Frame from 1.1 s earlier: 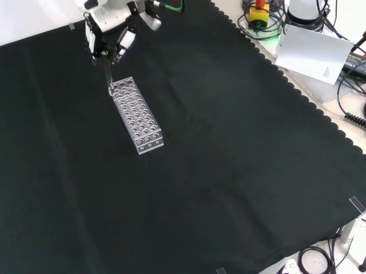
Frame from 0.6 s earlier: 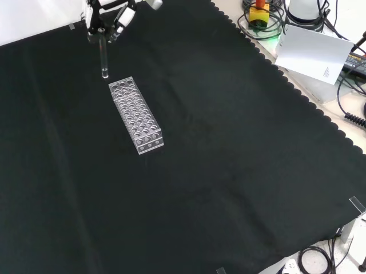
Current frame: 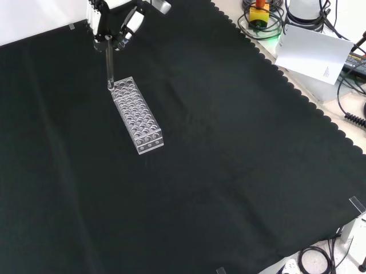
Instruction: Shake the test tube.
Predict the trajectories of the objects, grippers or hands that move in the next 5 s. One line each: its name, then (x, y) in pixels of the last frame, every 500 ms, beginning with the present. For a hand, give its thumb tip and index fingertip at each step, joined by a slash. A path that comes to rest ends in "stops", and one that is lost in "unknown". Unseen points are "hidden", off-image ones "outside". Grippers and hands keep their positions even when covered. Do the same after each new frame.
clear glass test tube: (110, 63) (112, 66) (110, 47) (106, 30) (108, 38) (108, 58) (105, 59) (102, 46) (99, 33) (99, 33) (100, 41)
white and black robot hand: (117, 47)/(104, 45) (119, 50)/(106, 48) (117, 34)/(105, 32) (113, 17)/(101, 15) (115, 25)/(102, 23) (115, 43)/(102, 41) (112, 43)/(100, 41) (109, 32)/(97, 30) (106, 21)/(94, 20) (105, 21)/(93, 20) (106, 29)/(94, 27)

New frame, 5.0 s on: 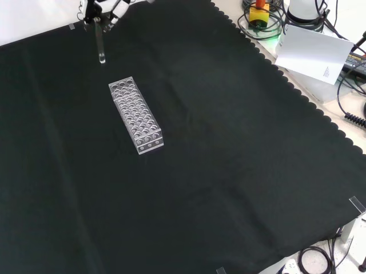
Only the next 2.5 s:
clear glass test tube: (100, 41) (101, 61) (97, 67) (97, 57) (96, 47) (96, 37)
white and black robot hand: (106, 29)/(94, 27) (107, 47)/(94, 44) (104, 52)/(91, 50) (103, 43)/(91, 41) (103, 35)/(90, 33) (102, 26)/(90, 25)

